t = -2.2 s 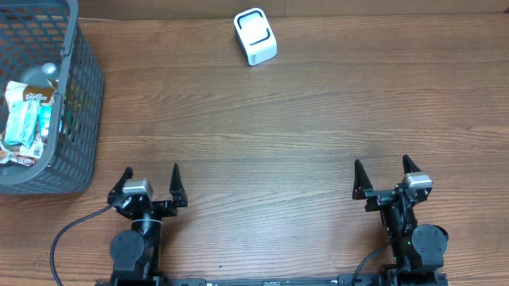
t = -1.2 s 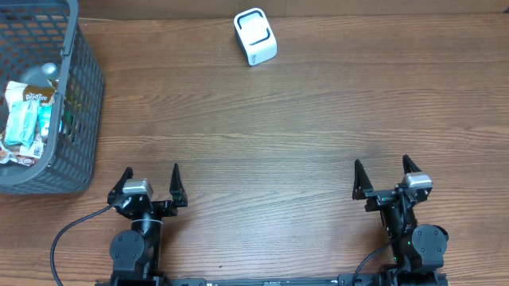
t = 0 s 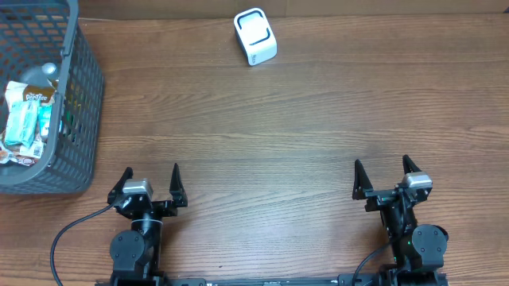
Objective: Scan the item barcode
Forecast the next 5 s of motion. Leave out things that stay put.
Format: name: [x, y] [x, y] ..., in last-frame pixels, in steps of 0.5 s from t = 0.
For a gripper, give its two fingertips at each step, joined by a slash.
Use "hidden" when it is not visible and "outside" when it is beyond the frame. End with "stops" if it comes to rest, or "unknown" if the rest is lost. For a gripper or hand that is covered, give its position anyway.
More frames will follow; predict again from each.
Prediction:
robot's left gripper: [132, 169]/[174, 165] [132, 169]/[174, 165] [132, 169]/[174, 165] [132, 169]/[174, 165] [133, 169]/[174, 165] [133, 169]/[174, 165] [133, 169]/[174, 165] [117, 157]/[164, 155] [70, 169]/[137, 174] [23, 162]/[113, 175] [83, 100]/[151, 113]

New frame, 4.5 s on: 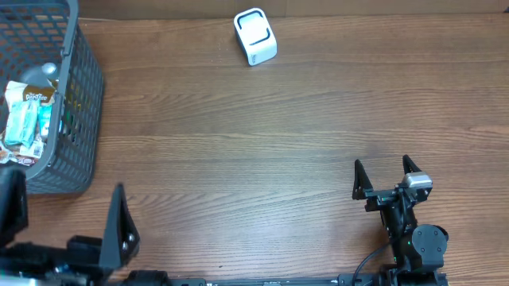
robot's left gripper: [23, 162]/[113, 175] [83, 100]/[151, 113] [131, 91]/[182, 99] [174, 97]/[175, 97] [182, 99]/[186, 99] [156, 95]/[186, 94] [112, 88]/[161, 76] [25, 70]/[73, 42] outside/[10, 71] [21, 127]/[54, 102] [42, 137]/[72, 115]

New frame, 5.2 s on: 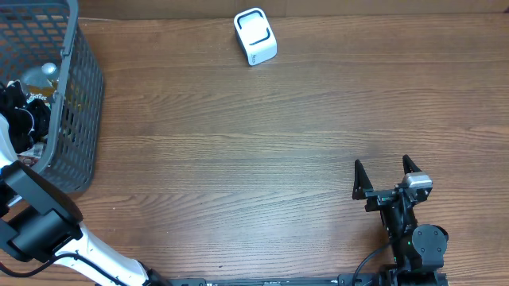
small jar with green lid: [60, 124] hidden hidden [57, 102] [101, 62] [207, 92] [277, 119] [301, 133] [305, 137] [305, 137] [306, 149]
robot's left gripper: [42, 137]/[72, 115] [57, 133]/[82, 117] [56, 138]/[77, 124] outside [78, 60]/[109, 46] [206, 83]/[236, 78] [265, 114]/[293, 110] [292, 126]/[318, 123] [294, 128]/[320, 125] [293, 129]/[319, 127] [295, 141]/[320, 139]

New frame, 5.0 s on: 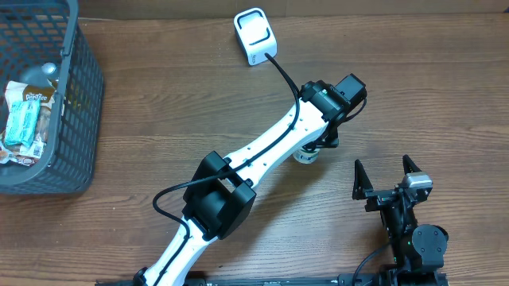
small teal tissue pack: hidden hidden [307, 144] [307, 143] [307, 143] [307, 143] [303, 141] [299, 139] [296, 139] [283, 132] [291, 147]
robot's left gripper: [295, 141]/[320, 139] [295, 147]/[319, 145] [291, 147]/[324, 146] [290, 122]/[321, 125] [291, 143]/[310, 146] [304, 147]/[305, 147] [294, 139]/[294, 139] [279, 130]/[279, 130] [292, 142]/[293, 142] [278, 132]/[278, 132] [289, 148]/[289, 148]

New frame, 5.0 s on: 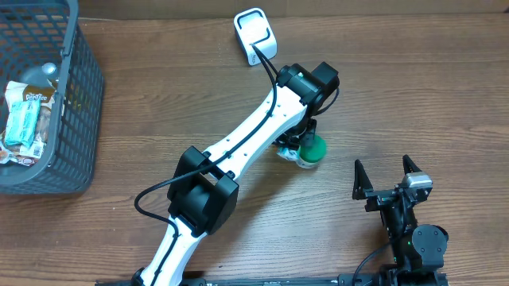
small jar with green lid: [310, 152] [323, 159] stops
small teal tissue pack: [291, 147] [289, 156] [279, 156] [270, 156] [268, 156] [266, 156] hidden hidden hidden [247, 150] hidden
robot's left gripper: [289, 148]/[289, 148] [284, 155]/[284, 155] [260, 148]/[260, 148] [260, 158]/[267, 159] [250, 151]/[266, 151] [265, 158]/[266, 158] [238, 154]/[239, 154] [239, 154]/[240, 154] [235, 155]/[236, 156] [235, 155]/[241, 160] [240, 149]/[251, 156]

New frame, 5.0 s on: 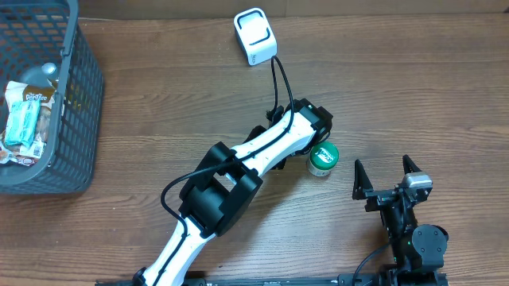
small teal tissue pack: hidden [248, 156] [247, 158] [251, 160] [255, 162] [265, 162] [273, 161] [281, 161] [287, 161] stops
robot's left gripper: [240, 149]/[251, 156] [235, 148]/[252, 156] [241, 153]/[251, 156] [242, 159]/[258, 163] [248, 165]/[262, 169] [262, 167]/[265, 168] [273, 165]/[279, 165] [278, 166]/[285, 166] [283, 168]/[292, 168] [274, 164]/[296, 163] [273, 110]/[308, 106]

